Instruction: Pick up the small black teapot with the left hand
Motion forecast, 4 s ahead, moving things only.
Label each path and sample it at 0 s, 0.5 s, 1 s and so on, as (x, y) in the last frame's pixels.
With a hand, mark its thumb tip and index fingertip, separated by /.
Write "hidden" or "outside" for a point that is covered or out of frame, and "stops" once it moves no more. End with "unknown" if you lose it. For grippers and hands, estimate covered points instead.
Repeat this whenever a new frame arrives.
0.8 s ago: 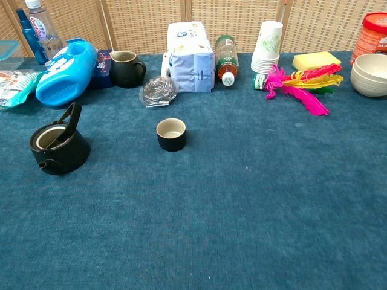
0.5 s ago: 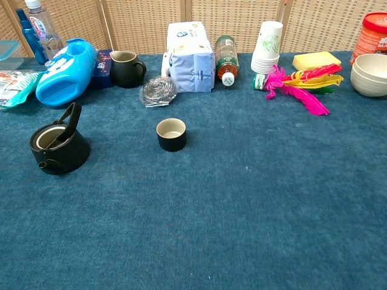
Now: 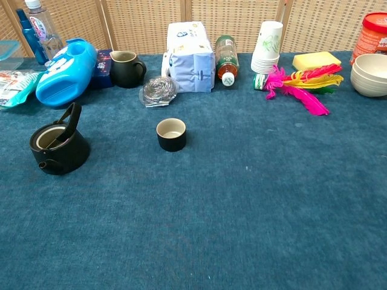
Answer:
small black teapot: (60, 144) (60, 144) (60, 144) (58, 145) (48, 125) (51, 95) (82, 96) (95, 101) (95, 105)
left robot hand: outside outside (60, 130)/(126, 101) (65, 127)/(98, 117) (61, 102)/(69, 100) (61, 68)/(65, 68) (81, 63)/(84, 64) (103, 65)/(106, 64) (111, 70)/(114, 69)

